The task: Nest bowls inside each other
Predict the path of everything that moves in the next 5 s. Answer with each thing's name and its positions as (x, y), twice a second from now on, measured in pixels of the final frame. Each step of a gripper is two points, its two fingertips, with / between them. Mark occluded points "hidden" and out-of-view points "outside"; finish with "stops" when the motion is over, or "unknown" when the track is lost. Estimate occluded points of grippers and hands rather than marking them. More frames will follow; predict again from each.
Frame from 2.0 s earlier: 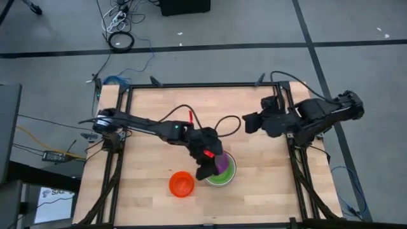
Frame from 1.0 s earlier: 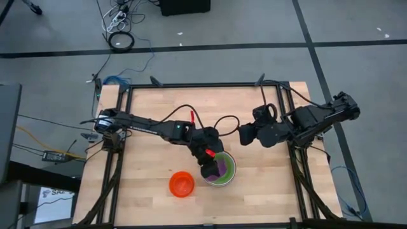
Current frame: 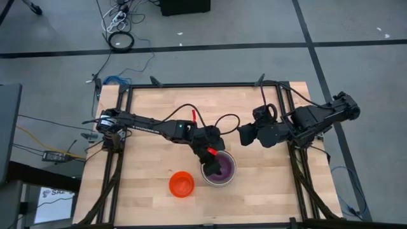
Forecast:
orange bowl: (182, 184) (182, 184) (182, 184) (182, 184) (182, 184) (181, 188) (200, 183) (214, 159) (218, 167) stops
robot's left gripper: (219, 170)/(221, 175) (193, 170)/(195, 175) (179, 163)/(179, 169) (176, 167)/(176, 173) (178, 171)/(178, 176) (179, 177)/(179, 177) (198, 170)/(198, 171) (208, 148)/(208, 148) (210, 153)/(211, 155) (220, 141)/(219, 144) (173, 104)/(168, 108)
robot's right gripper: (238, 129)/(242, 127) (242, 130)/(246, 129) (252, 135)/(256, 133) (252, 134)/(256, 132) (252, 134)/(256, 132) (252, 134)/(256, 132) (252, 134)/(257, 133) (253, 135)/(257, 133) (253, 136)/(257, 134) (247, 133)/(251, 131) (243, 106)/(241, 99)

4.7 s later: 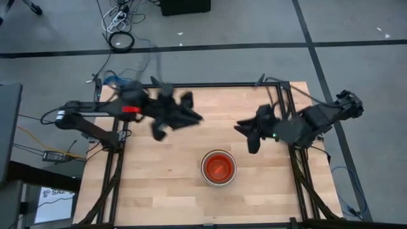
robot's left gripper: (203, 120)/(200, 124) (146, 97)/(140, 102) (96, 98)/(90, 104) (98, 110)/(94, 115) (108, 116)/(104, 121) (125, 122)/(121, 125) (128, 124)/(124, 127) (132, 127)/(129, 131) (155, 139)/(153, 142) (158, 141)/(156, 144) (160, 137)/(159, 141)
robot's right gripper: (236, 128)/(239, 125) (262, 88)/(261, 82) (291, 77)/(290, 72) (301, 76)/(301, 71) (306, 81)/(305, 77) (293, 89)/(292, 84) (301, 91)/(300, 87) (289, 91)/(290, 87) (271, 104)/(271, 101) (270, 116)/(270, 111) (262, 128)/(262, 123)

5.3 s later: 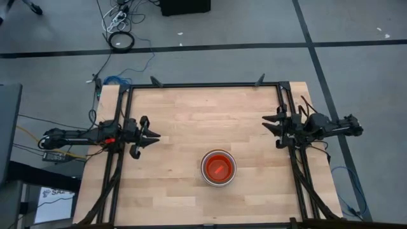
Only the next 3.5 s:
robot's right gripper: (263, 123)/(263, 118) (257, 131)/(257, 126) (255, 137)/(255, 133) stops

